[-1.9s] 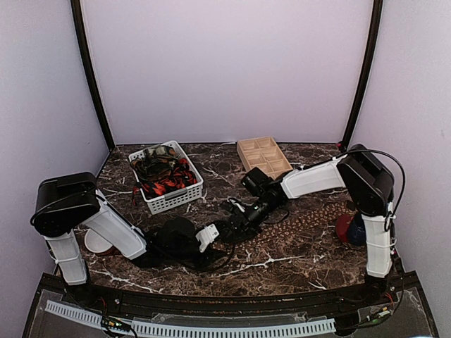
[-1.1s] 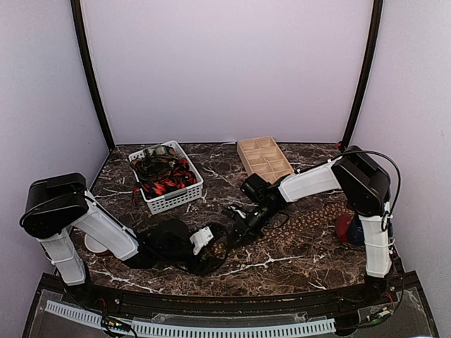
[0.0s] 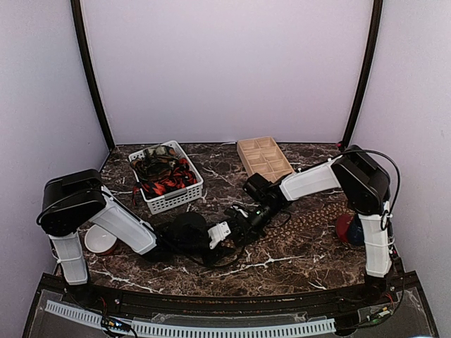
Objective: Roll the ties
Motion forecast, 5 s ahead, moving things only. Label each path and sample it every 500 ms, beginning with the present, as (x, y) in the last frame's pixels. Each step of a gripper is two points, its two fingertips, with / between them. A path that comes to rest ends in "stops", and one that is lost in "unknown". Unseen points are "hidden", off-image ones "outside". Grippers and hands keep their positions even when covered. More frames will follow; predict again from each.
robot's right gripper: (231, 248)/(232, 248) (237, 234)/(243, 237) (229, 238)/(235, 241) (231, 242)/(232, 242) (234, 243)/(235, 243) (235, 243)/(236, 243) (222, 240)/(229, 243) (225, 248)/(226, 248) (225, 247)/(228, 248) (221, 244)/(227, 247) (226, 247)/(226, 247)

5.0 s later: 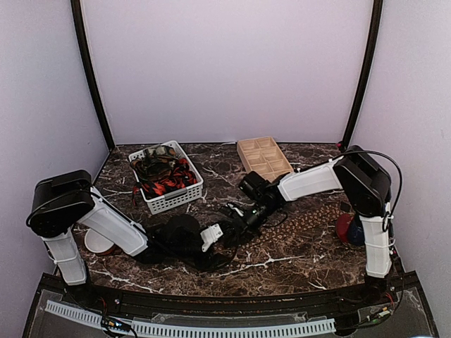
robot's left gripper: (221, 244)/(229, 260) (217, 245)/(226, 262) (231, 245)/(236, 253) (224, 247)/(228, 255) (224, 247)/(229, 255) (218, 244)/(228, 263) (231, 246)/(236, 255) (227, 248)/(231, 256) (222, 247)/(229, 262) (231, 247)/(236, 257) (227, 248)/(232, 255)
robot's right gripper: (226, 246)/(227, 247) (236, 247)/(236, 247) (235, 247)/(236, 247) (222, 230)/(230, 233) (224, 246)/(228, 248) (232, 250)/(233, 250) (234, 247)/(235, 248) (226, 244)/(232, 247) (232, 247)/(232, 247) (235, 248)/(236, 248) (228, 237)/(236, 241)

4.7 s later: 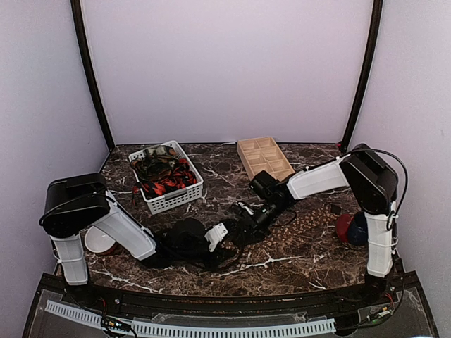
robot's left gripper: (230, 248)/(235, 255) (227, 248)/(232, 255) (225, 243)/(233, 259) (231, 243)/(240, 261) (230, 248)/(234, 256) (228, 249)/(232, 257) (226, 245)/(234, 261) (235, 244)/(244, 260) (236, 246)/(240, 253) (232, 246)/(236, 254) (229, 245)/(238, 262)
robot's right gripper: (233, 244)/(239, 246) (227, 242)/(234, 245) (235, 248)/(235, 248) (243, 247)/(243, 248) (238, 241)/(245, 244) (227, 244)/(232, 246) (236, 245)/(237, 245) (245, 245)/(245, 245) (242, 241)/(248, 244) (234, 244)/(238, 245) (245, 245)/(245, 245)

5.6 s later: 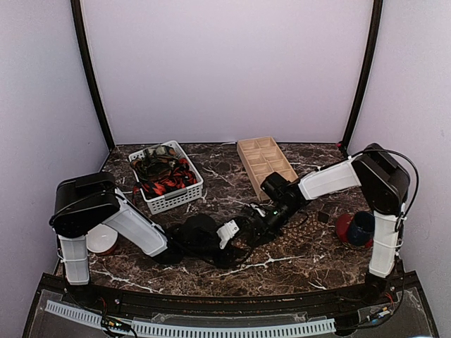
brown floral tie: (280, 233) (278, 234) (275, 235) (275, 236) (278, 235) (276, 236) (272, 237) (270, 238) (267, 239) (266, 239) (264, 241)
robot's left gripper: (240, 246)/(245, 254) (233, 247)/(237, 255) (229, 244)/(237, 261) (230, 247)/(240, 268) (243, 242)/(253, 262) (243, 249)/(247, 258) (232, 248)/(239, 265) (236, 249)/(240, 257) (230, 252)/(233, 259) (229, 252)/(232, 260) (223, 248)/(230, 268)
robot's right gripper: (248, 246)/(249, 247) (237, 240)/(246, 244) (241, 248)/(241, 248) (250, 249)/(251, 249) (251, 248)/(251, 248) (247, 248)/(248, 248) (243, 249)/(243, 249) (242, 248)/(244, 249) (234, 233)/(243, 237) (233, 249)/(235, 250) (241, 253)/(242, 253)

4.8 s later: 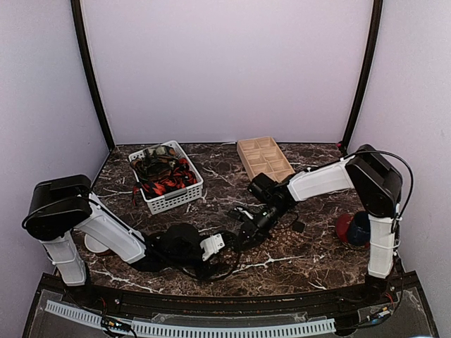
robot's left gripper: (223, 248)/(230, 266) (234, 247)/(242, 266) (234, 252)/(238, 260) (234, 252)/(238, 260) (231, 249)/(239, 266) (236, 246)/(244, 263) (239, 251)/(243, 259) stops
robot's right gripper: (236, 251)/(237, 251) (244, 253)/(244, 253) (240, 245)/(247, 248) (230, 249)/(237, 251) (238, 251)/(238, 251) (246, 251)/(246, 251) (248, 241)/(253, 244) (265, 214)/(273, 217) (265, 221)/(269, 222) (266, 226)/(273, 228) (266, 224)/(276, 226)

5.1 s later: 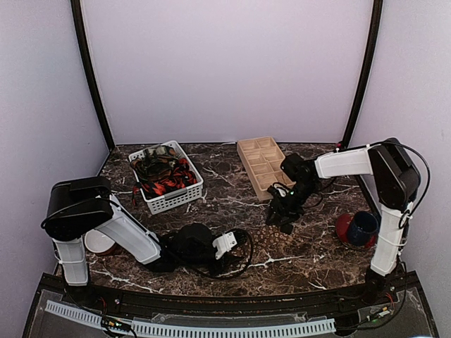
robot's left gripper: (238, 252)/(241, 260) (238, 252)/(241, 260) (238, 252)/(241, 260) (238, 252)/(241, 260) (235, 256)/(237, 264) (236, 257)/(238, 264) (236, 257)/(238, 264) (233, 255)/(236, 263) (225, 248)/(230, 255) stops
robot's right gripper: (267, 223)/(276, 225) (267, 229)/(271, 229) (275, 223)/(275, 223) (284, 231)/(284, 231) (283, 232)/(284, 232) (269, 222)/(278, 223) (257, 226)/(262, 226) (260, 244)/(264, 244) (259, 245)/(262, 245) (257, 243)/(262, 243) (240, 235)/(250, 238)

